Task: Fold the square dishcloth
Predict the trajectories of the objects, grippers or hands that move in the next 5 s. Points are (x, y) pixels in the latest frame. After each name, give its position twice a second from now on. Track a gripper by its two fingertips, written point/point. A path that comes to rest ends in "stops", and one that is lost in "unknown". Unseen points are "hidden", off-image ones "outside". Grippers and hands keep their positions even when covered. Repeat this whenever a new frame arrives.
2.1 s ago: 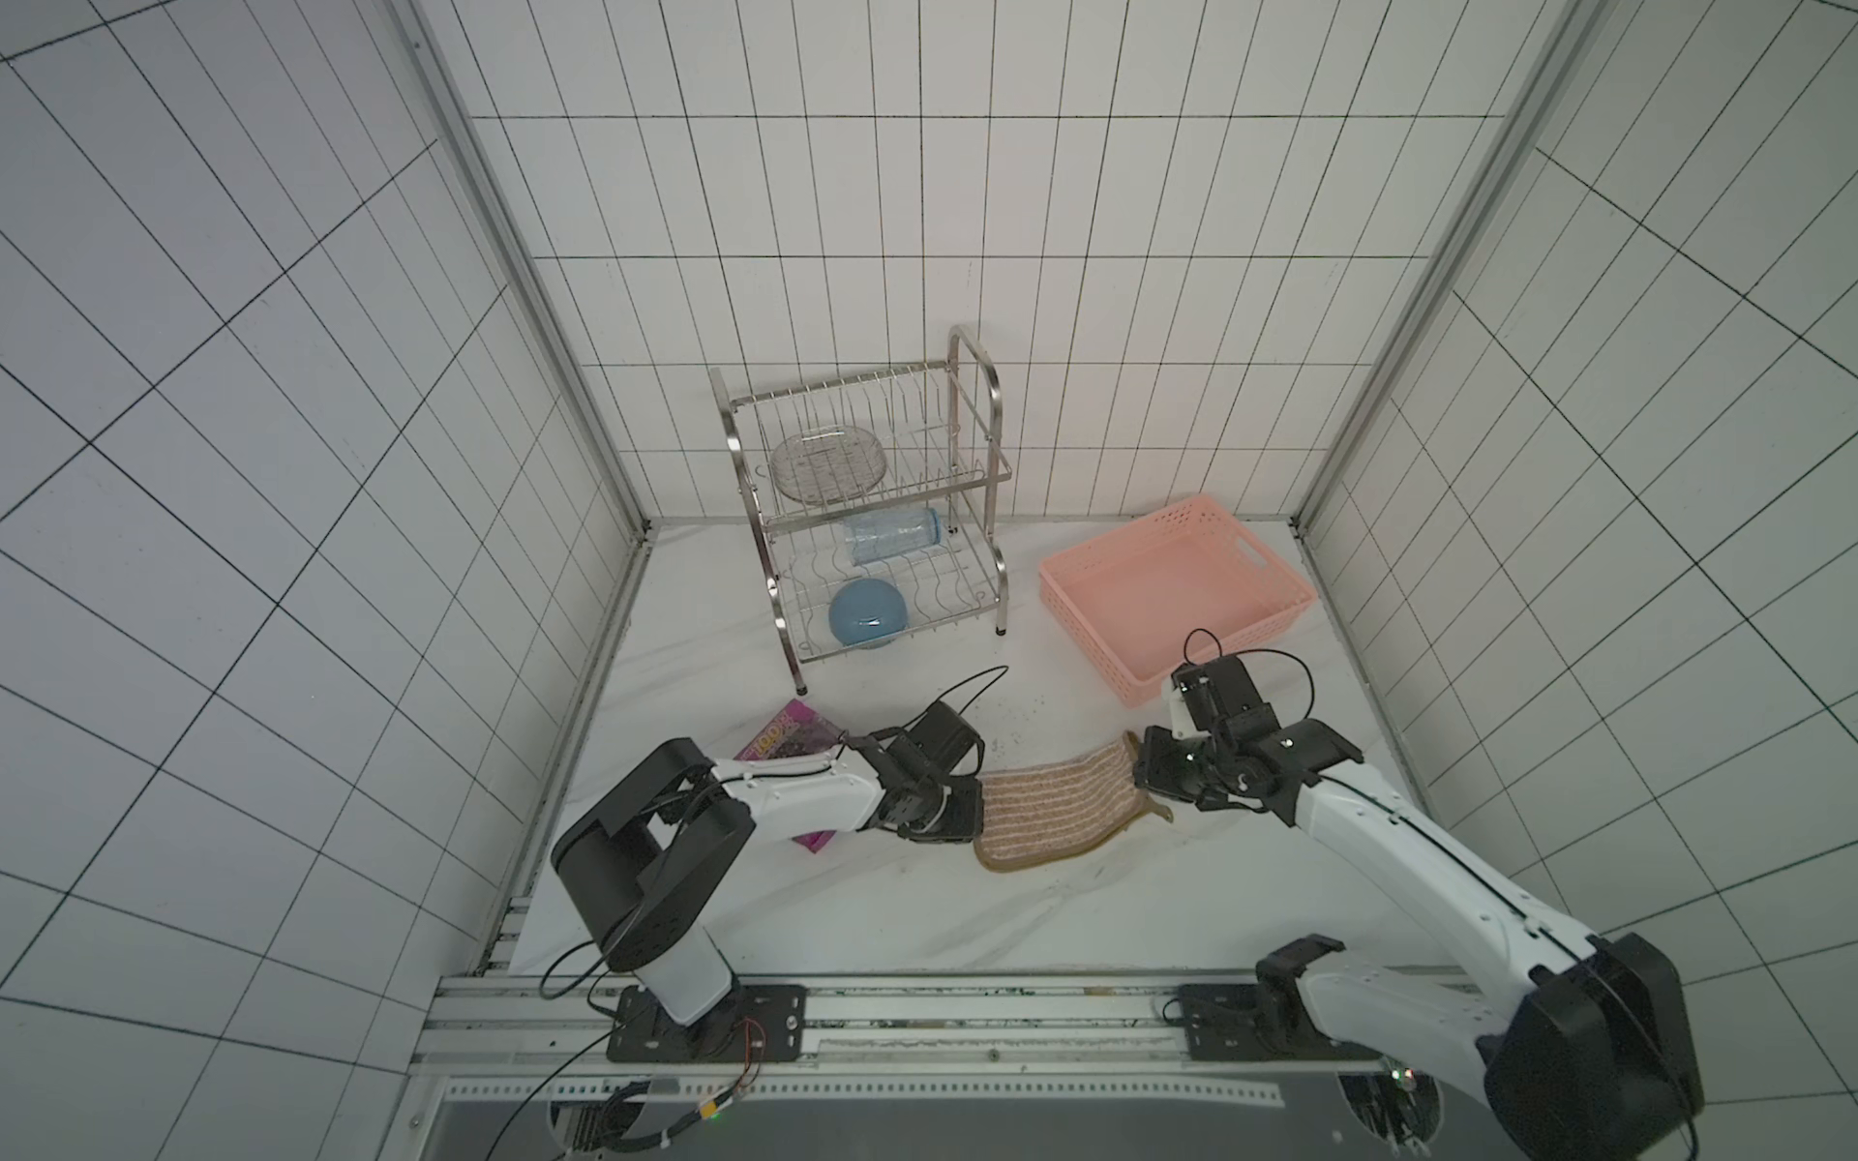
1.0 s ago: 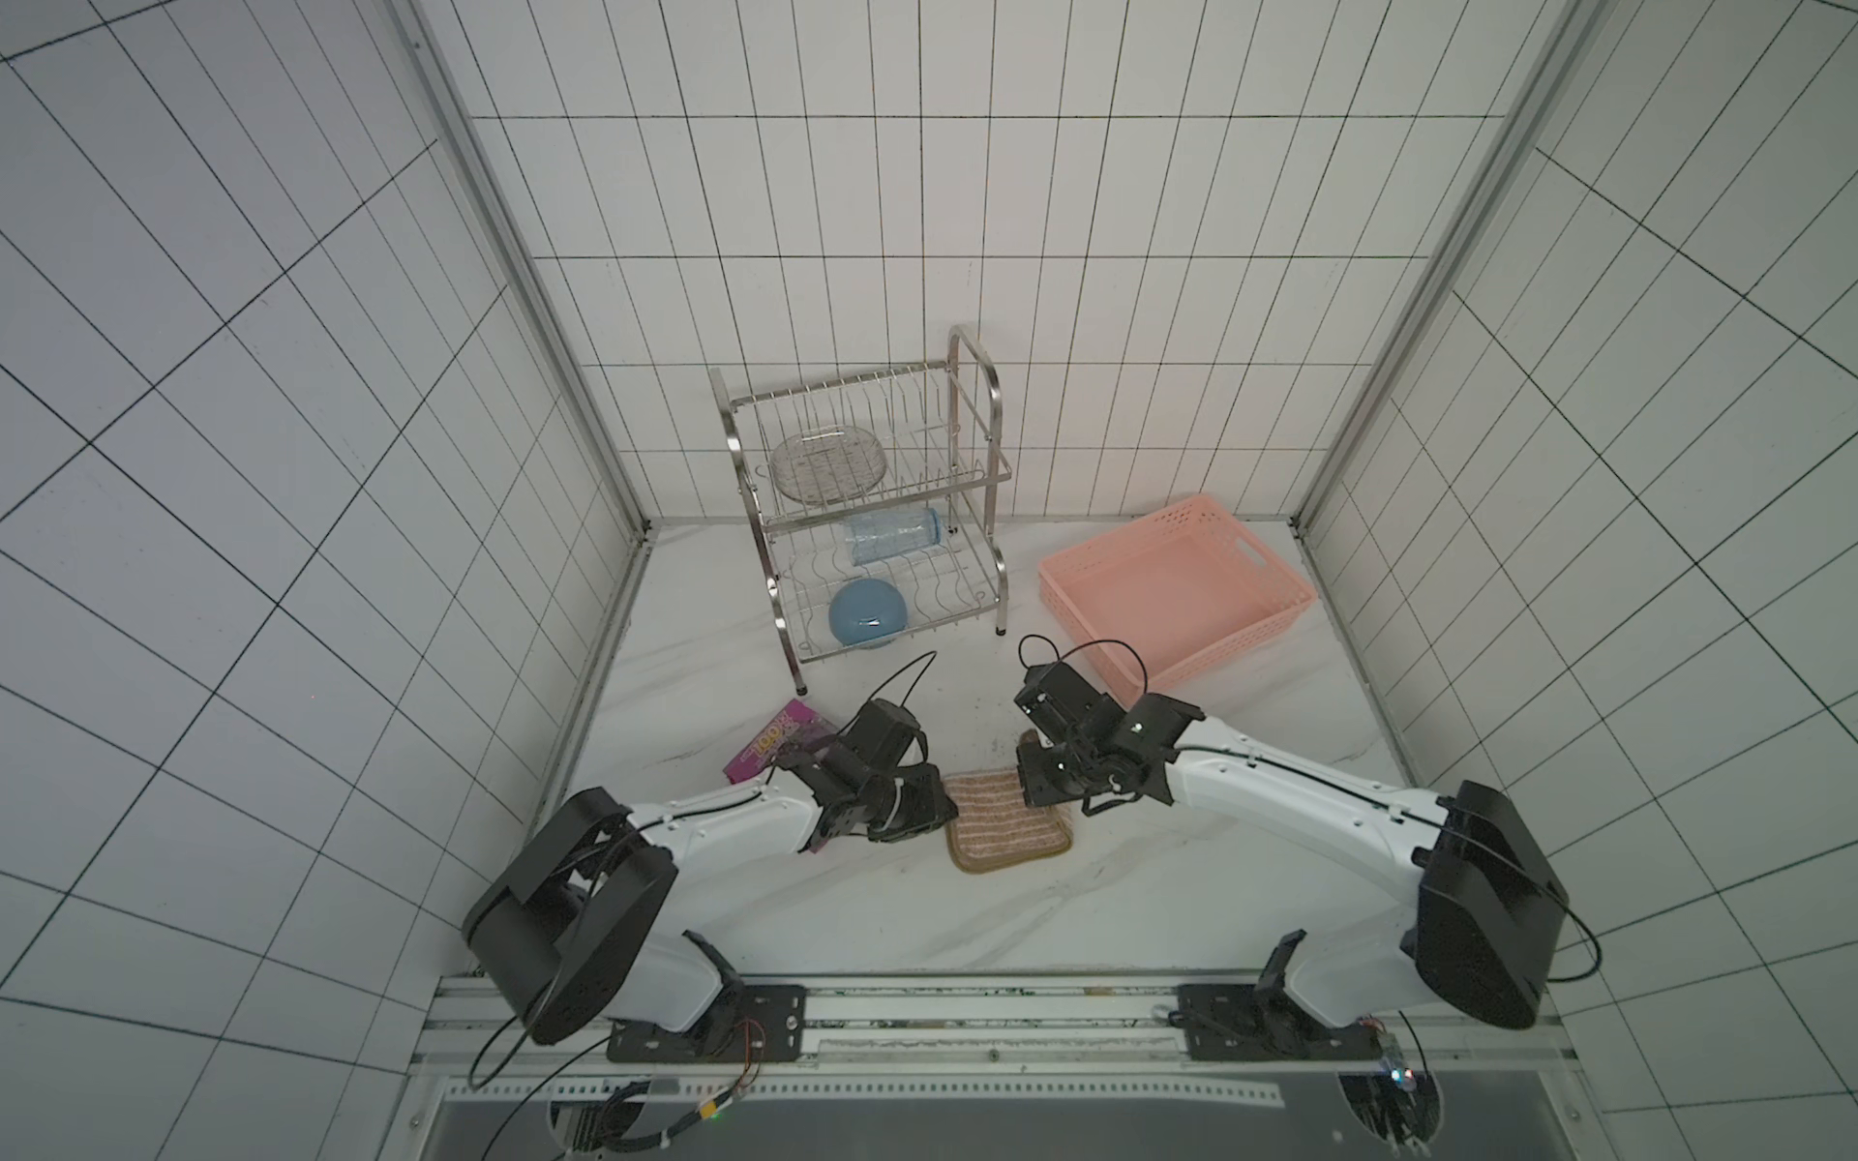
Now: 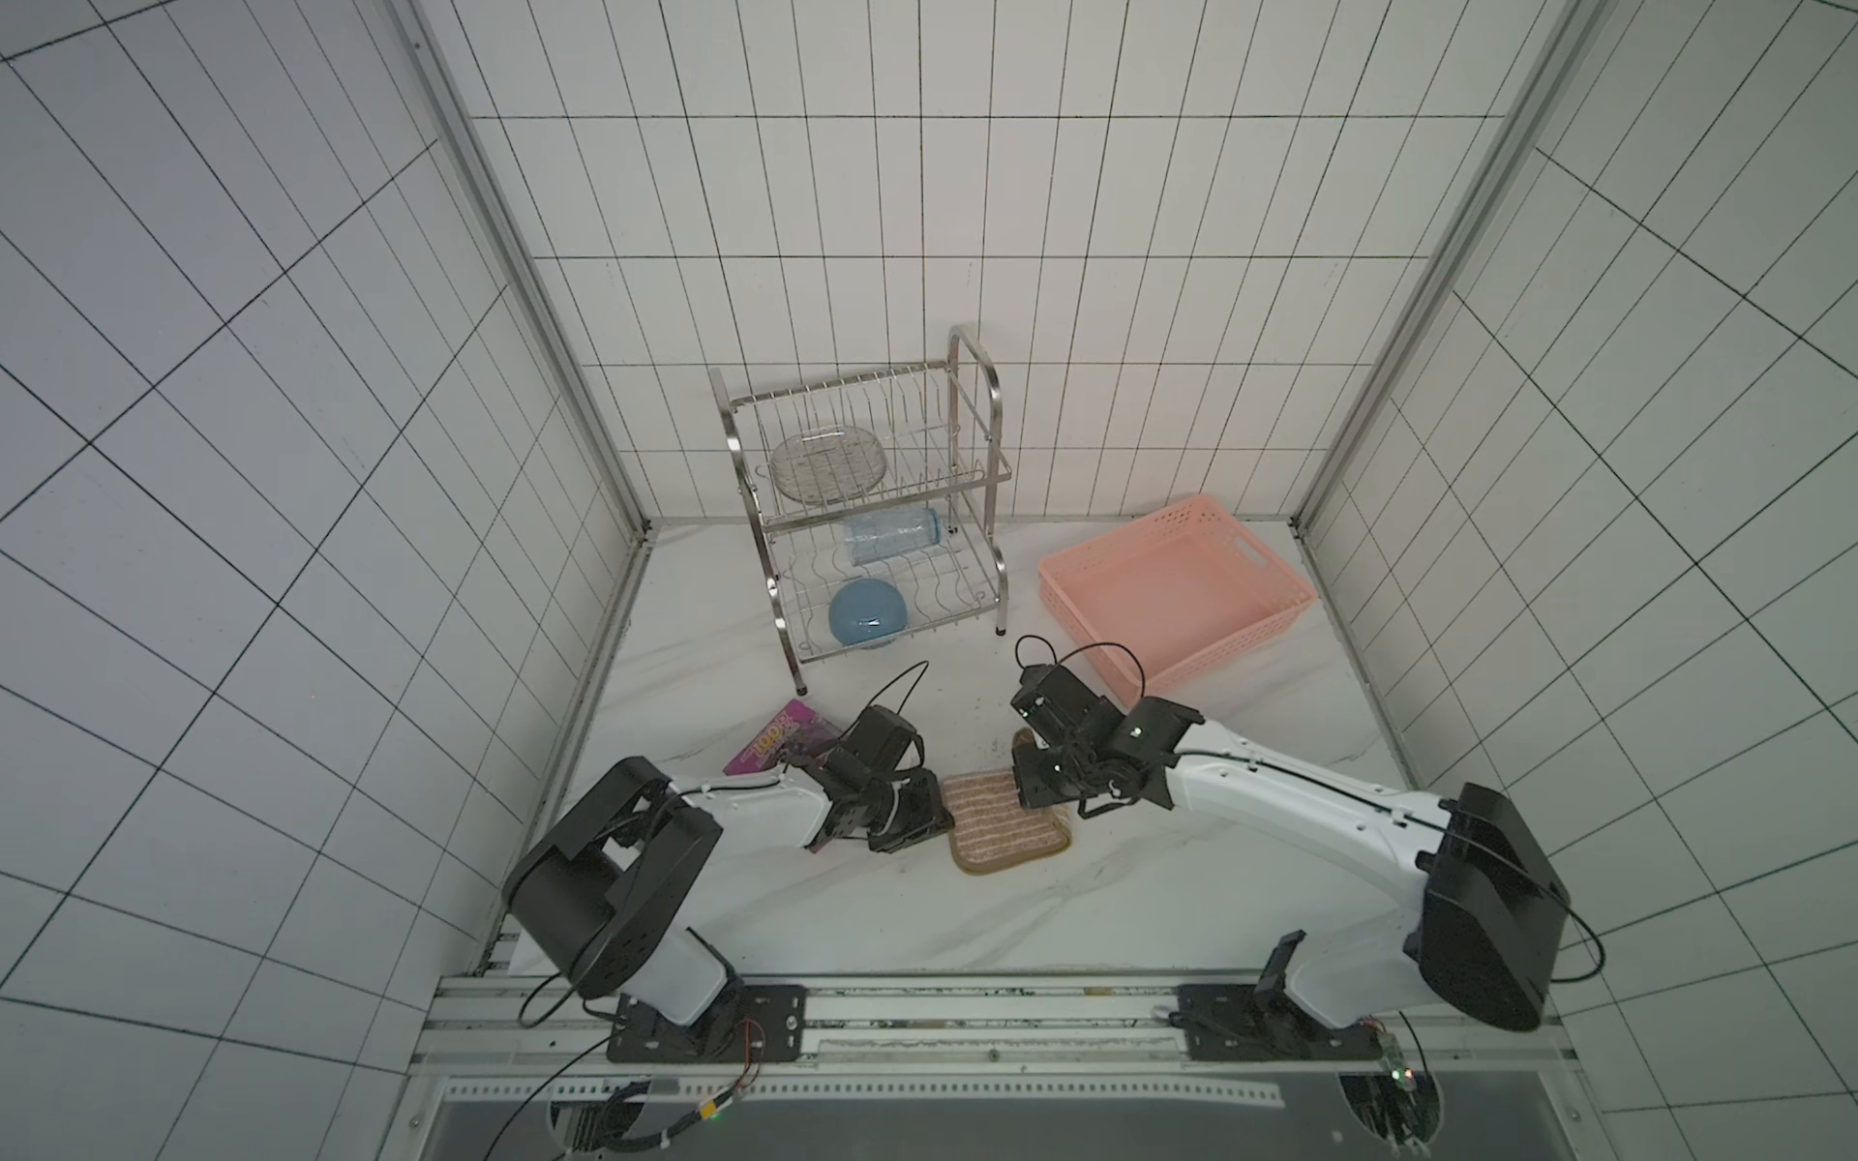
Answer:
robot's left gripper: (948, 827)/(953, 824) (964, 815)/(965, 814) (969, 813)/(970, 812) (969, 813)/(970, 812) (968, 813)/(971, 812) (967, 814)/(970, 812) (948, 812)/(958, 807) (986, 774)/(1004, 772) (999, 768)/(1020, 767) (971, 787)/(991, 785) (974, 789)/(995, 787)
robot's right gripper: (1026, 778)/(1027, 778) (1027, 775)/(1027, 775) (997, 795)/(999, 795) (981, 806)/(982, 805) (979, 818)/(980, 818) (969, 804)/(989, 799) (1035, 768)/(1047, 767) (1072, 790)/(1078, 791) (1050, 797)/(1056, 798) (1051, 815)/(1056, 817) (1049, 815)/(1055, 816)

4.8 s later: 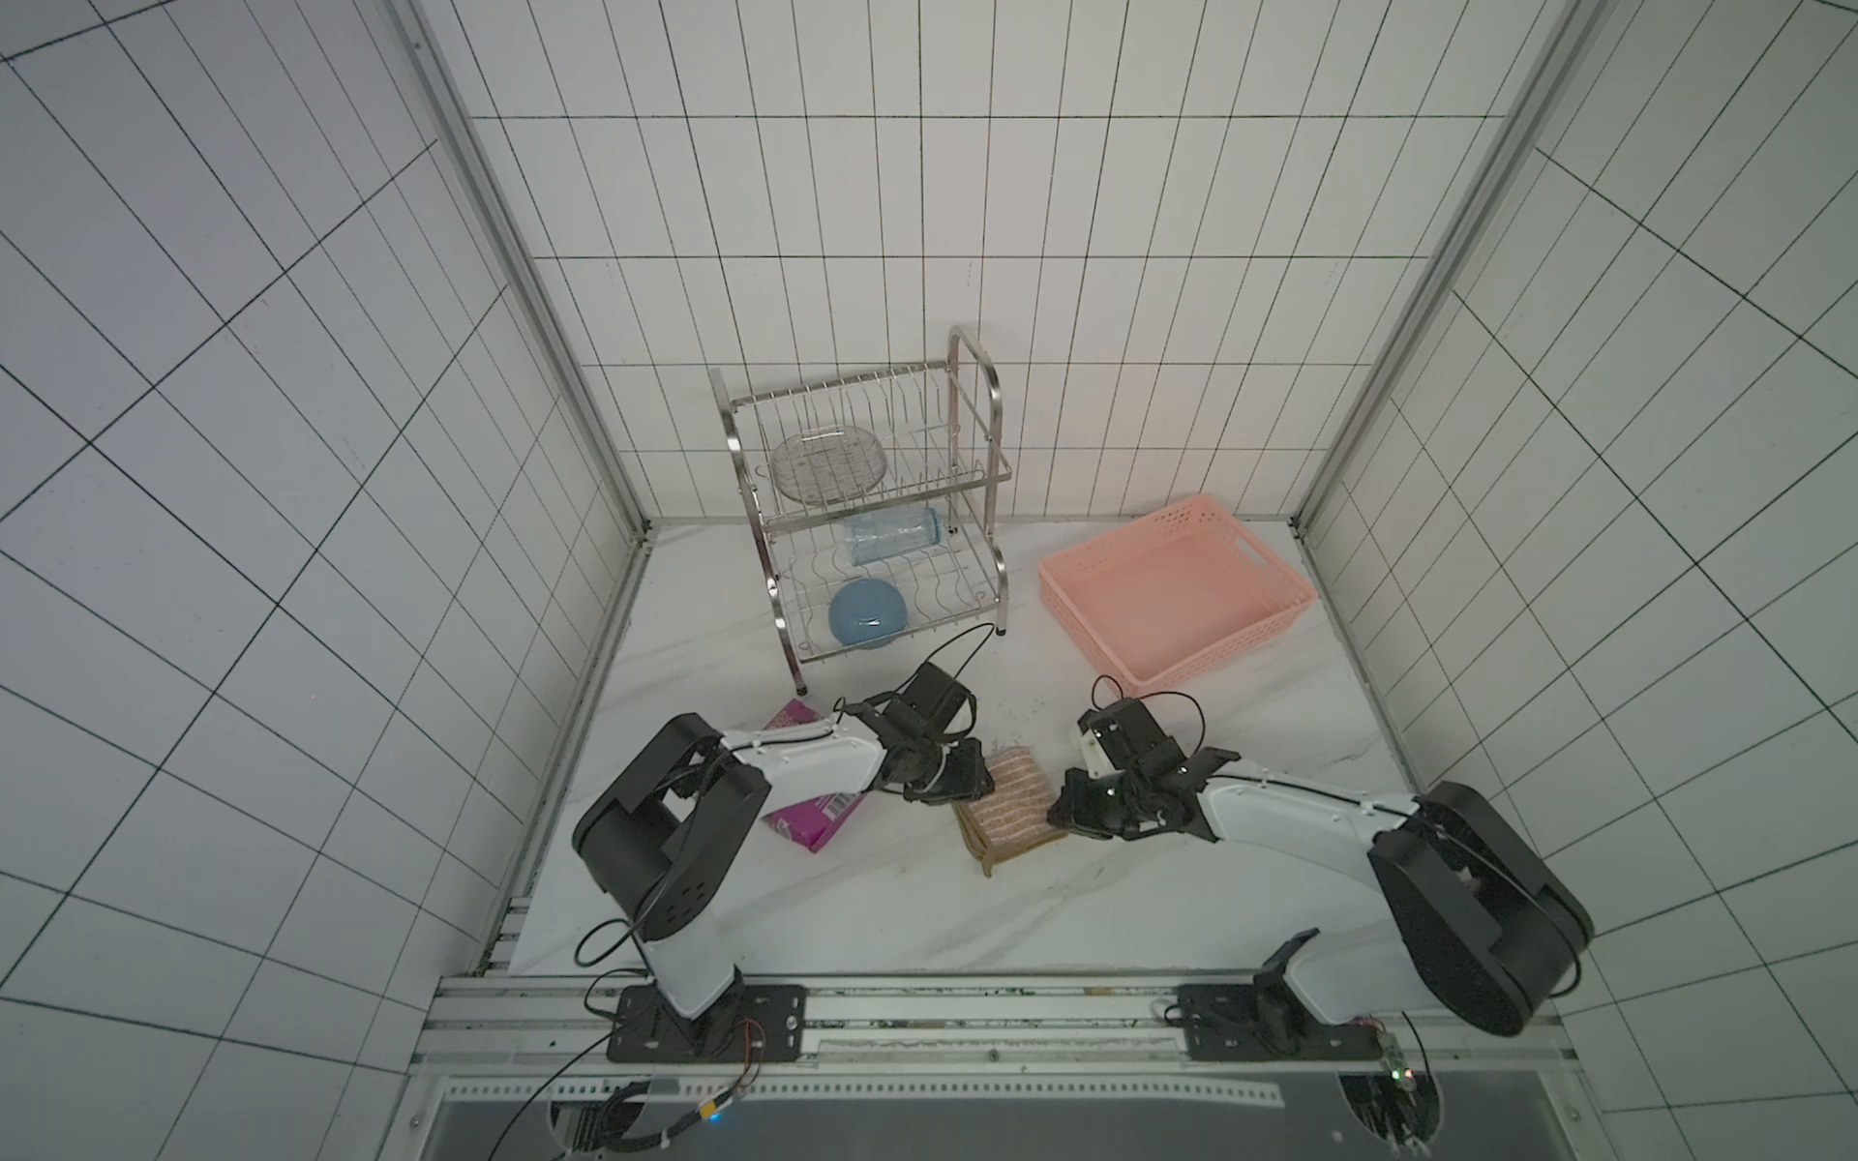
brown striped dishcloth: (1007, 807) (1007, 810) (1007, 810) (1007, 808) (1007, 807) (1005, 807) (1017, 789) (1028, 772) stops
robot's left gripper: (973, 792)/(993, 789) (987, 773)/(1010, 772) (964, 801)/(983, 798) (961, 800)/(978, 796) (960, 800)/(977, 796) (958, 799)/(975, 796) (958, 788)/(976, 785) (973, 753)/(990, 751) (938, 698)/(978, 692) (706, 698)/(767, 652) (627, 703)/(689, 653)
robot's right gripper: (1048, 817)/(1053, 818) (1042, 766)/(1051, 767) (1002, 751)/(1007, 754) (997, 755)/(1000, 758) (1003, 751)/(1009, 755) (997, 796)/(1006, 799) (1004, 803)/(1011, 807) (1036, 781)/(1049, 787) (1105, 713)/(1155, 726) (1272, 678)/(1351, 722) (1275, 704)/(1353, 740)

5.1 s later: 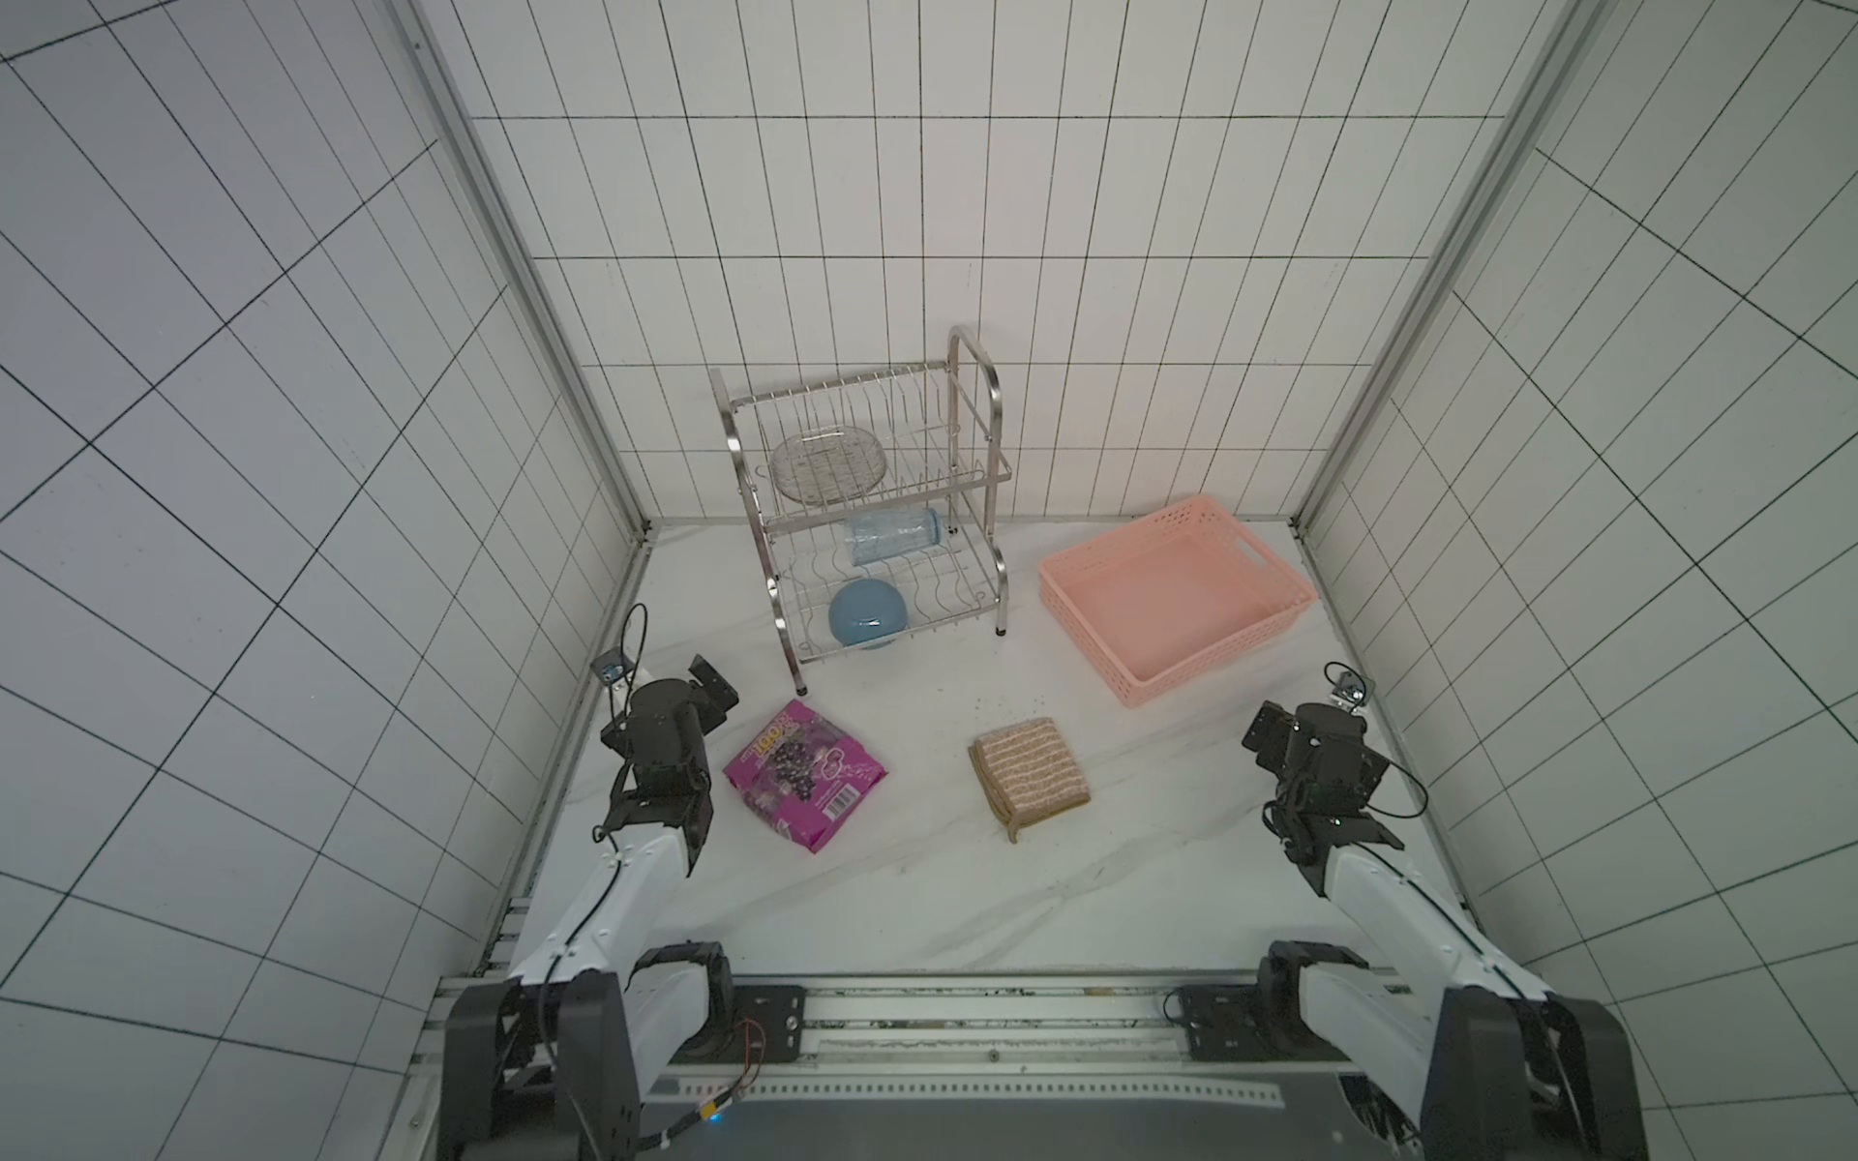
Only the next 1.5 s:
robot's left gripper: (635, 706)/(698, 661) (660, 681)/(727, 653) (695, 656)/(763, 640) (696, 660)/(764, 645)
robot's right gripper: (1278, 708)/(1354, 744) (1262, 684)/(1333, 714) (1236, 661)/(1304, 681) (1232, 659)/(1301, 677)

